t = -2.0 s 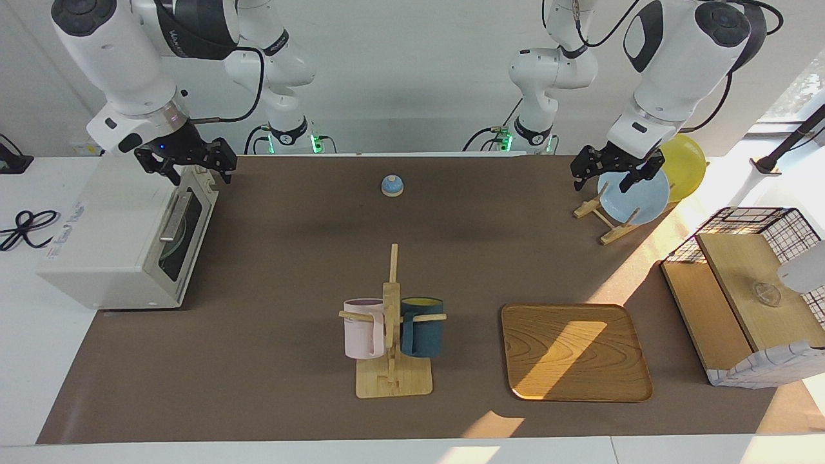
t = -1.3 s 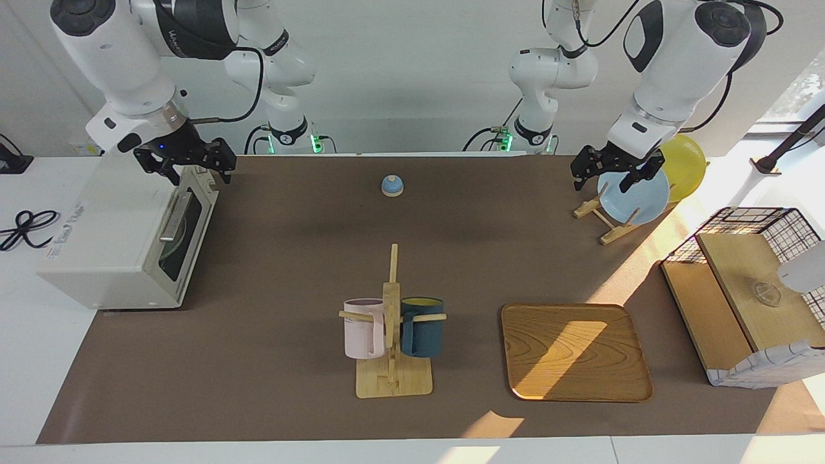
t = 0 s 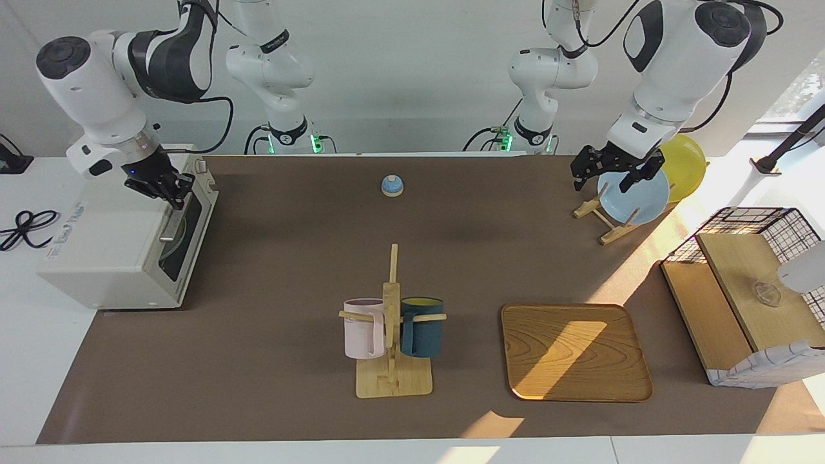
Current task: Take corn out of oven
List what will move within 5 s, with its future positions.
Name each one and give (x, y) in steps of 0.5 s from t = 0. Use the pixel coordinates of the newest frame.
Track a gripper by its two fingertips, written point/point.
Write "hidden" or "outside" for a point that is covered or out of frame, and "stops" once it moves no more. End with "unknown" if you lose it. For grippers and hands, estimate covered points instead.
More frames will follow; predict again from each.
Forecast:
oven door: (187, 238) (187, 238) (191, 239) (200, 242) (214, 248) (223, 254) stops
pale green plate: hidden hidden hidden (165, 235) (172, 235) (178, 237) (179, 237) (180, 237) (182, 240) (209, 245) (272, 247)
yellow corn cob: hidden hidden hidden (161, 232) (171, 232) (181, 234) (183, 235) (183, 235) (186, 236) (212, 242) (262, 247)
robot's right gripper: (180, 208)/(180, 208) (179, 212)/(180, 212) (183, 213)/(184, 213) (217, 223)/(218, 223) (251, 248)/(251, 248) (262, 263)/(262, 263) (279, 264)/(280, 264) (225, 243)/(243, 245) (212, 244)/(226, 244) (240, 244)/(243, 243) (309, 233)/(310, 233)

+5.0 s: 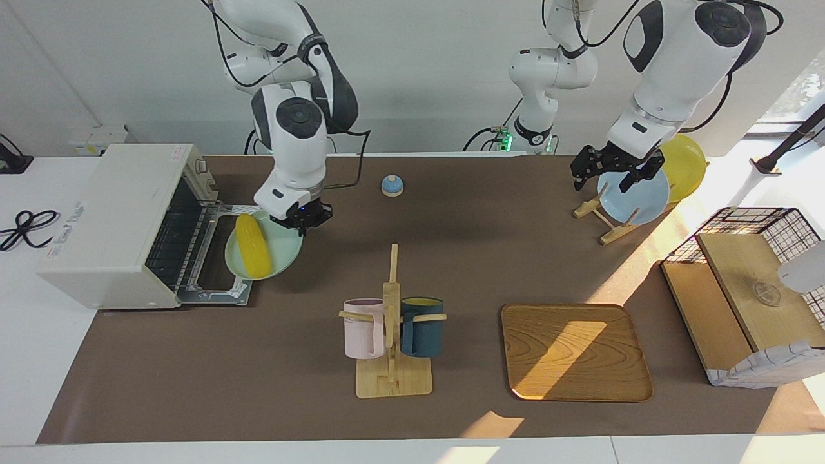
oven door: (224, 255) (224, 255) (224, 255) (224, 255) (224, 255) (224, 255) (209, 247) (187, 238) stops
pale green plate: (263, 246) (364, 257) (384, 255) stops
yellow corn cob: (253, 246) (355, 258) (374, 255) (391, 254) (400, 254) (400, 254) (400, 254) (400, 254) (400, 254) (409, 259) (513, 273)
robot's left gripper: (580, 188)/(622, 189) (580, 188)/(622, 189) (580, 188)/(622, 189) (579, 187)/(621, 188) (543, 191)/(585, 192) (444, 214)/(481, 218) (383, 240)/(418, 244) (381, 256)/(414, 259) (383, 257)/(410, 259) (398, 260)/(418, 262) (515, 278)/(537, 276)
robot's right gripper: (302, 234)/(303, 234) (400, 254)/(401, 254) (420, 254)/(426, 255) (377, 264)/(377, 264) (301, 267)/(302, 267) (268, 264)/(268, 264) (249, 253)/(250, 253) (166, 217)/(167, 217) (200, 193)/(208, 192) (199, 188)/(239, 184) (199, 189)/(244, 184)

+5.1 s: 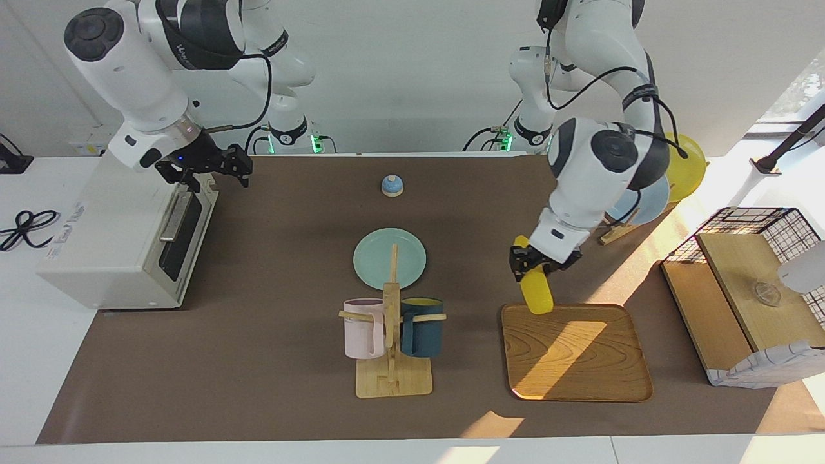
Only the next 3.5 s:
yellow corn cob: (532, 276) (578, 346) (580, 358) stops
robot's left gripper: (535, 285)/(557, 284) (571, 351)/(591, 349) (569, 363)/(590, 361) (569, 350)/(606, 348) (599, 269)/(642, 267) (607, 187)/(651, 185) (585, 177)/(626, 175) (591, 176)/(633, 175)

